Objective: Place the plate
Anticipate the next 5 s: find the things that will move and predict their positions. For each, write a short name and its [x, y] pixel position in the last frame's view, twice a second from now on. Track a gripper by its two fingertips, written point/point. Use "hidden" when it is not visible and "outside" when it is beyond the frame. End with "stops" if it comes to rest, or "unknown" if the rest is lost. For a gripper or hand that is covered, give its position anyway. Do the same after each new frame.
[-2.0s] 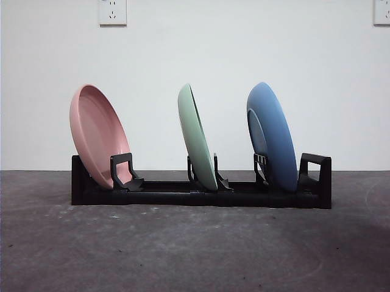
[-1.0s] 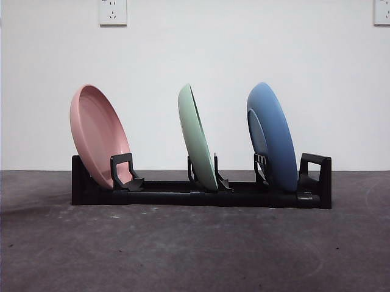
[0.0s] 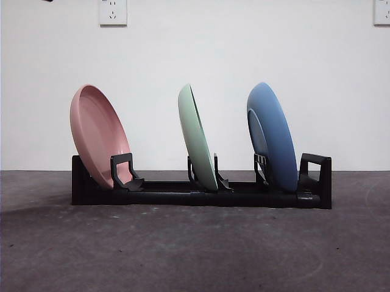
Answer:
blue plate: [272, 137] [272, 137] [272, 137] [272, 137] [270, 135] [272, 100] [304, 45] [305, 63] [220, 169] [206, 227] [201, 246]
left black gripper: [51, 0]/[76, 0] [40, 21]/[65, 0] [38, 24]/[64, 0] outside outside outside outside outside outside outside outside
right black gripper: outside outside [326, 10]/[349, 29] [266, 57]/[295, 82] [246, 84]/[263, 96] [254, 52]/[262, 51] outside [223, 33]/[239, 21] [147, 146]/[168, 133] [141, 200]/[164, 189] [143, 57]/[197, 71]

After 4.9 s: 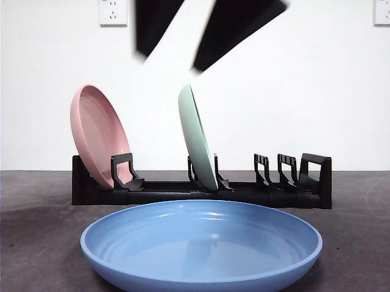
pink plate: [101, 137] [101, 137] [101, 137] [101, 137] [101, 137] [101, 137] [101, 137] [99, 137] [97, 136] [100, 101] [113, 59]
left black gripper: outside outside [0, 58]/[2, 35] [30, 50]/[67, 44] [55, 62]/[105, 84] [65, 79]/[104, 106] [67, 85]/[94, 103] [75, 90]/[84, 98] [76, 86]/[83, 94] [75, 54]/[82, 62] [74, 26]/[81, 35]

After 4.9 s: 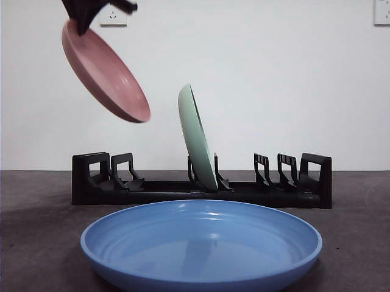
pink plate: [105, 71] [130, 28] [145, 1] [145, 23] [159, 110] [184, 205] [197, 226] [200, 230] [200, 235] stops
left black gripper: [74, 26]/[81, 35] outside outside outside [40, 82]/[55, 69] [101, 175]/[117, 177] [110, 196]/[126, 198] [107, 195]/[141, 185] [78, 148]/[142, 113] outside outside

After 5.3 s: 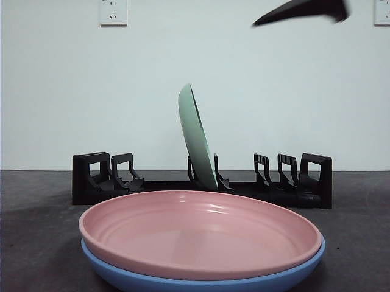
green plate: [197, 137] [197, 137] [197, 137] [197, 137] [197, 134] [206, 99] [219, 63] [232, 39] [228, 56] [210, 130] [213, 196]
right black gripper: [227, 0]/[253, 25] [176, 27]/[204, 69] [172, 77]/[201, 105] [178, 88]/[192, 99] [179, 89]/[189, 89] [185, 51]/[196, 50] outside outside [159, 15]/[177, 3] [128, 100]/[149, 88] [122, 194]/[139, 181]

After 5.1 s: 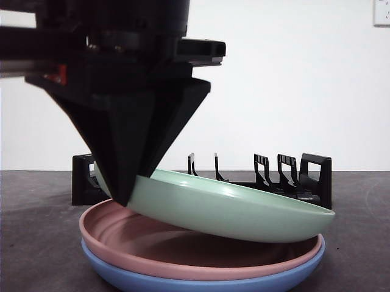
green plate: [213, 203] [199, 226] stops
right black gripper: [122, 205]/[139, 192] [88, 210]/[172, 166] [199, 2]/[268, 16] outside outside outside outside outside outside outside outside

